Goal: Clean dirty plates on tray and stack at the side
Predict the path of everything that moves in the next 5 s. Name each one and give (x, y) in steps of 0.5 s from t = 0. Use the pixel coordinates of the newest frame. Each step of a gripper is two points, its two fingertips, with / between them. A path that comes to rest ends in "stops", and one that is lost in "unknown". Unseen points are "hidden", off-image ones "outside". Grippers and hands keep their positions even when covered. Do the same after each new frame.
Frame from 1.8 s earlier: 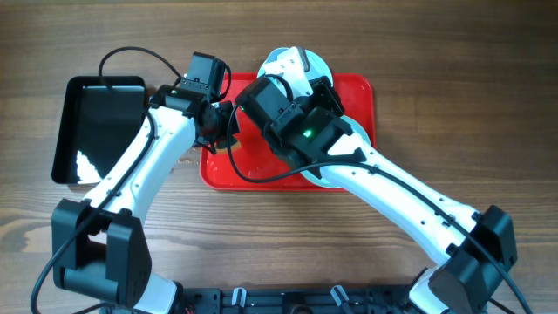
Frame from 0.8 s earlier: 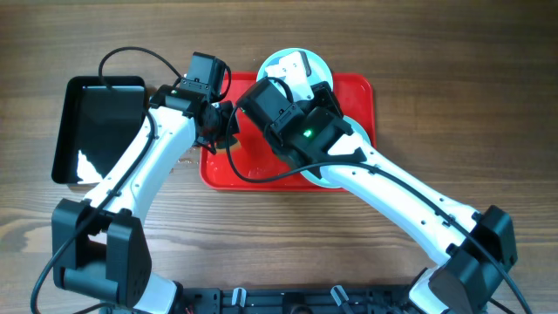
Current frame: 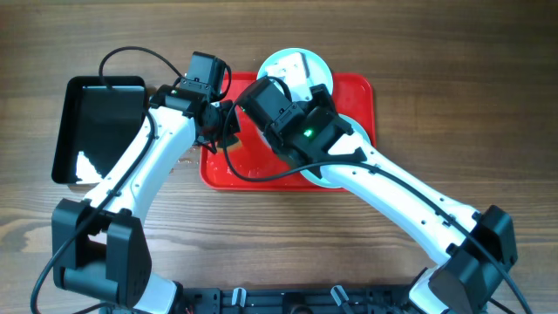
light blue plate: (288, 113) (295, 116) (372, 72) (439, 89) (441, 100) stops
robot's right gripper: (314, 92)/(314, 92) (330, 94)/(330, 94) (421, 79)/(421, 79) (474, 113)/(474, 114) (465, 105)/(472, 115) (368, 64)/(398, 77) (331, 90)/(358, 90) (319, 76)/(338, 76) (323, 80)/(337, 81) (324, 82)/(331, 84) (322, 87)/(322, 87)

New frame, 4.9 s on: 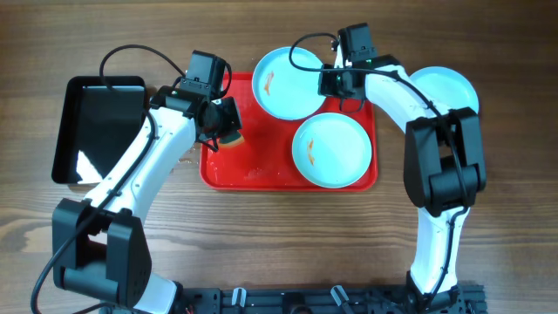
light blue plate: (290, 83) (268, 94) (253, 120) (254, 133) (252, 137) (248, 139) stops
orange and green sponge: (231, 139) (231, 139) (231, 139) (232, 140) (235, 142) (238, 145) (241, 148) (228, 151) (237, 148) (247, 150) (237, 152)
robot's left gripper: (228, 124)/(228, 124) (228, 124)/(228, 124) (228, 124)/(228, 124) (228, 124)/(228, 124) (233, 128)/(234, 128) (249, 131)/(249, 131) (239, 138)/(239, 138) (216, 142)/(216, 142) (233, 136)/(233, 136) (246, 137)/(246, 137) (235, 148)/(235, 148)
robot's right gripper: (325, 86)/(325, 86) (300, 97)/(300, 97) (284, 122)/(284, 122) (290, 136)/(290, 136) (288, 137)/(288, 137) (282, 139)/(282, 139) stops

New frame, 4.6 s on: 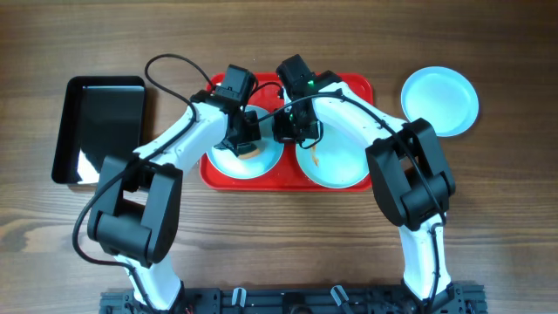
light blue plate: (245, 142) (245, 141) (245, 141) (268, 109) (297, 70) (319, 50) (324, 42) (347, 49) (380, 54) (372, 48) (365, 31)
orange and green sponge: (248, 151) (234, 152) (220, 152) (228, 148) (241, 142) (250, 146) stops
robot's left gripper: (246, 139)/(246, 139) (230, 150)/(230, 150) (210, 142)/(210, 142) (216, 126)/(216, 126) (237, 122)/(237, 122) (247, 133)/(248, 133) stops
robot's right gripper: (282, 140)/(282, 140) (282, 140)/(282, 140) (281, 140)/(282, 140) (287, 124)/(287, 124) (334, 63)/(335, 63) (355, 40)/(355, 40) (363, 37)/(363, 37) (360, 62)/(360, 62) (437, 84)/(437, 84) (402, 66)/(402, 66) (402, 38)/(402, 38)

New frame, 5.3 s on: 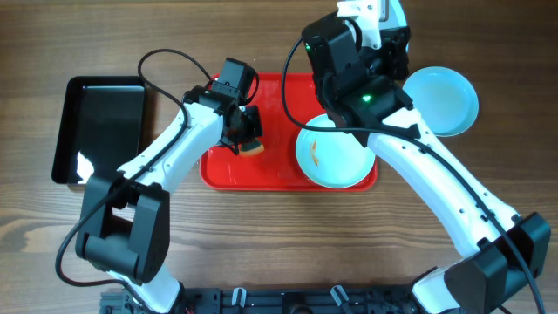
light blue plate: (369, 30) (369, 28) (369, 28) (368, 29) (367, 29) (394, 37) (439, 50) (462, 64) (452, 82) (442, 99) (439, 102)
robot's right gripper: (406, 31)/(406, 31) (407, 28)/(407, 28) (407, 28)/(408, 28) (405, 28)/(405, 28) (402, 28)/(403, 28) (399, 31)/(399, 31) (450, 59)/(451, 59) (494, 100)/(495, 100) (466, 109)/(475, 119) (442, 96)/(452, 105) (359, 138)/(377, 144)

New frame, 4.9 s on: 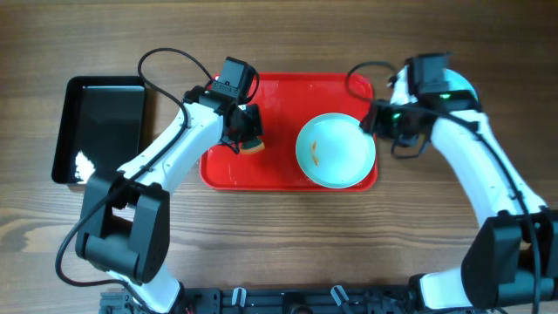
light blue plate: (336, 150) (336, 150) (336, 150) (336, 150) (334, 148) (319, 138) (289, 120) (270, 145) (268, 147) (270, 143) (273, 139)
robot's right gripper: (362, 126)/(381, 133) (349, 154)/(363, 159) (359, 170)/(370, 180) (362, 168)/(371, 177) (360, 168)/(369, 176) (352, 157)/(355, 159) (312, 145)/(314, 146) (297, 150)/(310, 152) (292, 141)/(307, 141) (295, 137)/(306, 135) (305, 134)/(305, 134)

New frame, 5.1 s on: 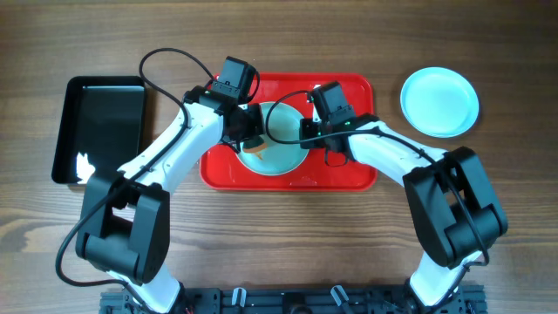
orange and green sponge: (254, 145) (270, 143) (266, 140) (267, 142) (267, 144) (268, 142) (268, 137) (261, 129) (249, 118) (237, 107) (259, 116)
robot's left gripper: (253, 131)/(253, 131) (270, 128)/(270, 128) (265, 126)/(265, 126) (275, 128)/(275, 128) (272, 134)/(272, 134) (241, 130)/(241, 130) (262, 112)/(262, 112) (270, 121)/(270, 121) (236, 119)/(236, 119) (234, 93)/(234, 93) (272, 115)/(273, 115)

